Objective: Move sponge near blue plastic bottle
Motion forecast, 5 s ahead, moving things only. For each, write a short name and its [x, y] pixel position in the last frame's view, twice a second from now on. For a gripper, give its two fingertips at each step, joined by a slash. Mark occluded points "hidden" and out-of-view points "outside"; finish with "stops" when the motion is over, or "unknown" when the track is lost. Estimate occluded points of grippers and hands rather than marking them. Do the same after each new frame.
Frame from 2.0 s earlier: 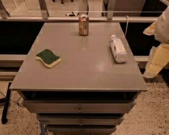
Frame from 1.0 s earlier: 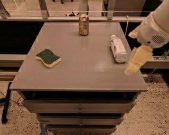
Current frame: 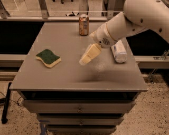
green and yellow sponge: [48, 58] [48, 58] [48, 58] [48, 58] [48, 58] [48, 58] [48, 58] [48, 58] [47, 58] [48, 57] [54, 56]
robot gripper: [81, 63]/[90, 36] [78, 64]/[87, 38] [69, 67]/[79, 42] [62, 68]/[73, 45] [54, 69]/[68, 48] [50, 68]/[65, 48] [47, 67]/[62, 47] [45, 71]/[58, 50] [45, 69]/[54, 52] [48, 65]/[54, 53] [54, 64]/[60, 51]

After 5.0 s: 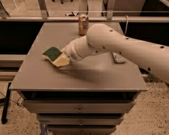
green and yellow sponge: [54, 56] [64, 55] [68, 55] [69, 59] [72, 64] [88, 63] [105, 63] [114, 67] [118, 70] [121, 72] [120, 72]
robot gripper: [54, 64]/[60, 51] [65, 63]/[71, 51] [69, 63]/[75, 51] [71, 68]/[76, 54] [75, 73]/[79, 57] [91, 73]/[95, 56] [108, 73]/[111, 56] [117, 76]/[119, 60] [122, 79]/[123, 63] [126, 82]/[125, 64] [126, 82]/[126, 62]

